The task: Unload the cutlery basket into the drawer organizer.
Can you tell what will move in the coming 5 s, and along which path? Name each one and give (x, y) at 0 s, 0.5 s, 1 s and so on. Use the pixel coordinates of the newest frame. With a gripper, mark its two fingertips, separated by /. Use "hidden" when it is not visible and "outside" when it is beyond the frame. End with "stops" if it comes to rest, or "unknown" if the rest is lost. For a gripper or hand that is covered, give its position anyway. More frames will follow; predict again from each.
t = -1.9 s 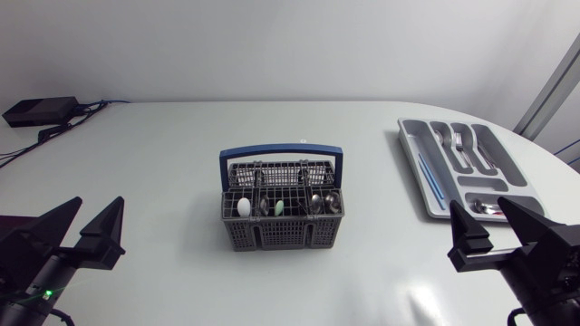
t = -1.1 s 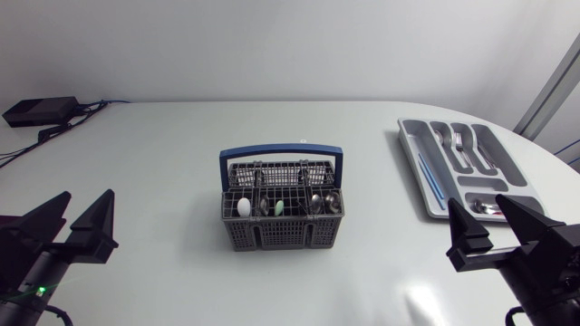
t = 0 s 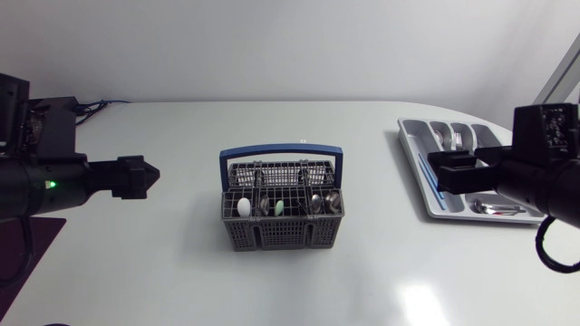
robot's left gripper: (129, 182)/(149, 181) (141, 208)/(161, 209) (147, 221)/(168, 224) (167, 193)/(216, 201) (207, 165)/(254, 171) (218, 188)/(260, 197) (211, 208)/(245, 215) (220, 207)/(247, 212) (229, 209)/(250, 213) (238, 209)/(251, 212) (240, 212)/(248, 214)
robot's right gripper: (424, 159)/(474, 155) (407, 183)/(453, 177) (396, 203)/(440, 202) (381, 200)/(426, 198) (358, 195)/(405, 189) (339, 187)/(386, 180) (332, 204)/(377, 195) (331, 210)/(375, 201) (331, 213)/(375, 203) (327, 213)/(370, 204) (326, 213)/(367, 203)

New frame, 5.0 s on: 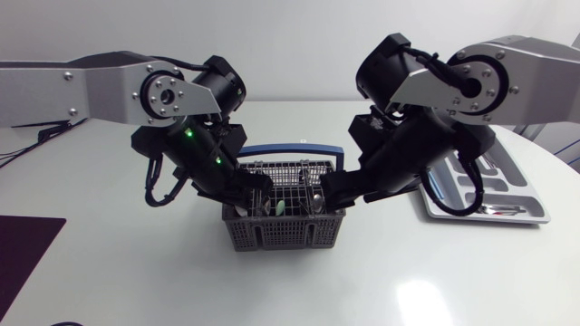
white plastic spoon: (245, 216) (244, 215) (242, 210) (236, 198) (232, 193) (229, 189) (224, 185) (218, 186) (222, 187) (243, 189) (265, 194)
metal teaspoon: (329, 210) (331, 212) (331, 212) (330, 212) (330, 212) (330, 211) (331, 208) (335, 196) (356, 187) (402, 183) (451, 183)
robot's left gripper: (240, 212)/(248, 214) (245, 212)/(247, 212) (241, 204)/(242, 205) (234, 194)/(235, 195) (232, 190)/(233, 190) (229, 183)/(231, 183) (222, 180)/(224, 180) (215, 180)/(217, 180) (214, 185)/(216, 186) (241, 186)/(243, 186) (264, 189)/(266, 189)
robot's right gripper: (326, 213)/(367, 203) (323, 204)/(363, 195) (321, 204)/(354, 195) (322, 205)/(341, 200) (324, 204)/(338, 201) (325, 206)/(330, 205) (327, 205)/(327, 205) (332, 189)/(332, 189) (344, 168)/(344, 168) (401, 152)/(401, 152) (457, 174)/(457, 174)

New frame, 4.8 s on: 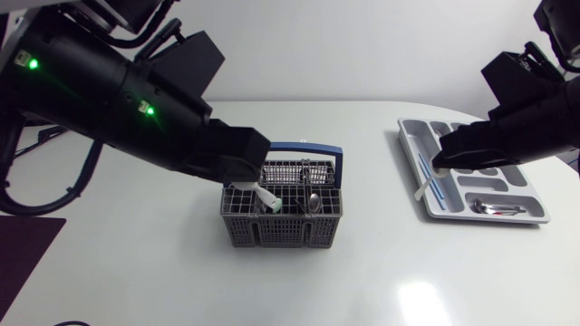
white plastic spoon: (256, 190) (279, 200) (301, 209) (316, 219) (323, 227) (325, 228) (324, 222) stops
metal teaspoon: (430, 181) (483, 186) (513, 191) (512, 200) (504, 208) (501, 210) (500, 210) hidden hidden hidden hidden
robot's left gripper: (253, 186)/(255, 187) (277, 199)/(279, 200) (301, 209)/(303, 210) (313, 221)/(315, 222) (324, 226)/(326, 227) (330, 230)/(331, 230) (325, 223)/(326, 223) (327, 215)/(329, 216) stops
robot's right gripper: (434, 167)/(434, 167) (484, 181)/(484, 181) (510, 182)/(510, 182) (508, 194)/(508, 194) (500, 201)/(511, 199) (482, 192)/(523, 184) (425, 179)/(461, 166) (368, 209)/(394, 178) (340, 247)/(356, 206) (321, 233)/(332, 207) (322, 223)/(324, 218)

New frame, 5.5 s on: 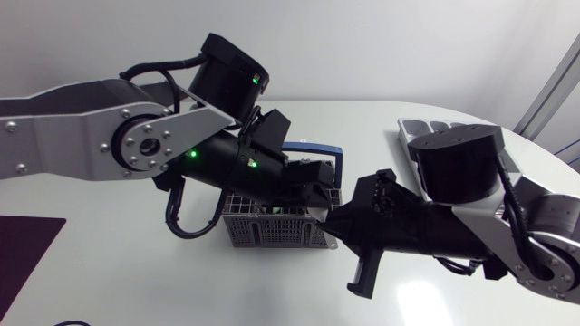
white plastic spoon: (324, 225) (338, 221) (380, 209) (425, 200) (466, 191) (496, 181) (512, 179) (515, 182) (517, 196) (514, 209) (510, 210)
robot's left gripper: (320, 214)/(331, 214) (295, 218)/(316, 216) (260, 213)/(282, 213) (244, 205)/(266, 207) (239, 205)/(261, 208) (235, 205)/(257, 208) (232, 206)/(255, 209) (233, 209)/(256, 212) (233, 209)/(255, 213) (236, 212)/(260, 218) (235, 211)/(262, 220)
robot's right gripper: (318, 226)/(319, 224) (328, 229)/(328, 229) (373, 213)/(373, 213) (419, 203)/(419, 203) (454, 197)/(454, 196) (485, 186)/(486, 185) (502, 182)/(503, 181) (506, 186)/(506, 186) (511, 199)/(511, 199) (505, 212)/(507, 200) (498, 202)/(505, 180)

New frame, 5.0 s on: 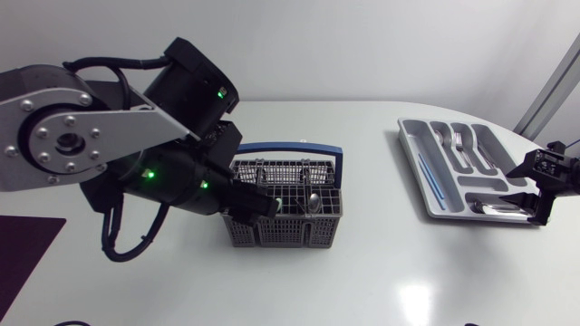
robot's left gripper: (235, 211)/(262, 220) (239, 207)/(268, 219) (241, 199)/(269, 212) (250, 201)/(277, 214) (262, 201)/(288, 214) (270, 205)/(290, 215) (272, 208)/(289, 216) (273, 212)/(285, 217) (272, 212)/(280, 216) (275, 212)/(278, 213) (277, 204)/(278, 205)
robot's right gripper: (497, 202)/(504, 179) (460, 218)/(468, 188) (427, 228)/(436, 194) (397, 244)/(406, 206) (386, 251)/(396, 212) (384, 252)/(395, 213) (375, 260)/(385, 219) (370, 267)/(379, 224) (371, 270)/(380, 227) stops

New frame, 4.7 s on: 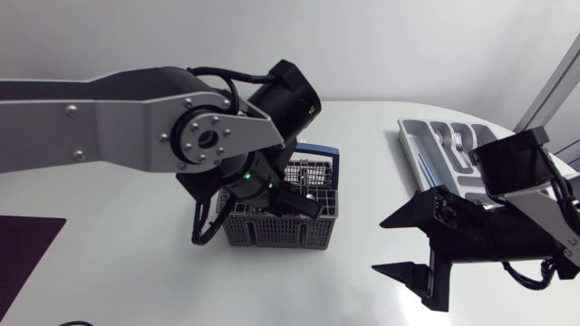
mint green plastic spoon: hidden hidden hidden hidden (273, 202) (285, 215) (295, 225) (298, 226) (299, 226) (318, 224) (336, 223)
robot's left gripper: (275, 207)/(277, 208) (275, 204)/(276, 205) (270, 194)/(271, 195) (265, 184)/(267, 184) (266, 197)/(267, 197) (278, 216)/(279, 216) (288, 225)/(289, 226) (291, 227)/(292, 227) (293, 225)/(294, 226) (280, 221)/(307, 229) (249, 188)/(281, 187)
robot's right gripper: (371, 272)/(381, 228) (370, 276)/(379, 230) (370, 280)/(379, 232) (369, 282)/(379, 232) (359, 285)/(370, 231) (335, 279)/(348, 221) (299, 268)/(312, 218) (287, 243)/(295, 219) (287, 233)/(288, 230) (287, 235)/(288, 231) (306, 236)/(307, 233)

